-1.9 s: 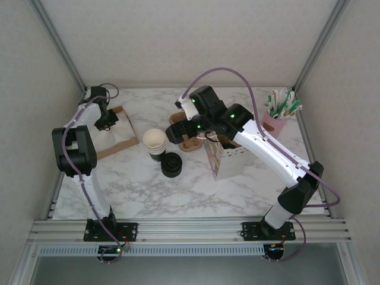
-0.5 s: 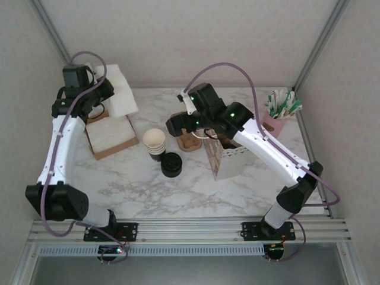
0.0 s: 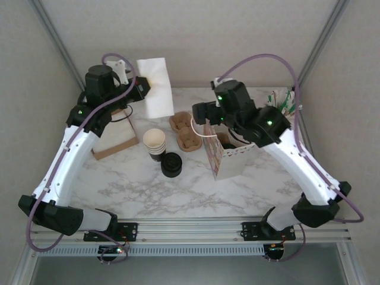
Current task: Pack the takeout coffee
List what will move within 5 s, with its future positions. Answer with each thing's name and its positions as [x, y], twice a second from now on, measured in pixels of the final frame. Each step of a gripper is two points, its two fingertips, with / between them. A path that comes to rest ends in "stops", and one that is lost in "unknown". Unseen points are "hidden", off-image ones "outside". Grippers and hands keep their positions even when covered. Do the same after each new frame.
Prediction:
white paper napkin: [156, 88] [198, 90] [232, 97] [231, 104] [230, 111] [229, 117] [229, 123] stops
robot's left gripper: [149, 82]/[149, 82] [190, 82]/[190, 82] [225, 89]/[225, 89] [225, 97]/[225, 97] [222, 103]/[222, 103] [222, 111]/[222, 111] [223, 117]/[223, 117] [223, 118]/[226, 118] [220, 116]/[227, 116] [219, 112]/[223, 112] [221, 109]/[222, 109]
robot's right gripper: [199, 108]/[225, 103] [238, 111]/[267, 112] [256, 119]/[286, 121] [250, 120]/[280, 121] [247, 119]/[276, 121] [246, 120]/[275, 122] [247, 121]/[275, 123] [246, 121]/[275, 124] [245, 121]/[273, 124] stops

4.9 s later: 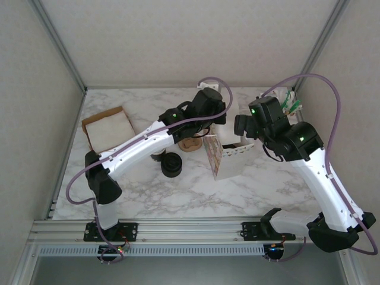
robot's left gripper: [221, 107]/[222, 107] [218, 114]/[224, 115] [216, 106]/[227, 107] [218, 110]/[225, 111] [206, 103]/[223, 106] [183, 119]/[205, 123] [176, 137]/[189, 138] [183, 139]/[193, 140] [189, 142]/[198, 142] [192, 141]/[202, 141] [190, 137]/[200, 137]
robot's right gripper: [242, 121]/[270, 124] [243, 120]/[270, 123] [242, 119]/[269, 122] [243, 118]/[270, 122] [249, 121]/[276, 124] [253, 144]/[276, 147] [263, 159]/[283, 166] [260, 158]/[278, 167] [249, 158]/[265, 168] [243, 161]/[258, 170] [252, 161]/[269, 170]

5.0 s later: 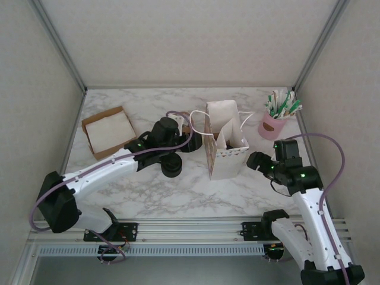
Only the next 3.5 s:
robot's left gripper: [190, 137]/[201, 137] [151, 119]/[170, 115] [107, 128]/[124, 116] [92, 140]/[111, 130] [96, 137]/[116, 130] [101, 137]/[121, 132] stops
robot's right gripper: [252, 161]/[269, 170] [265, 151]/[287, 162] [261, 137]/[283, 147] [264, 139]/[284, 148] [259, 139]/[279, 145] [252, 139]/[272, 142] stops

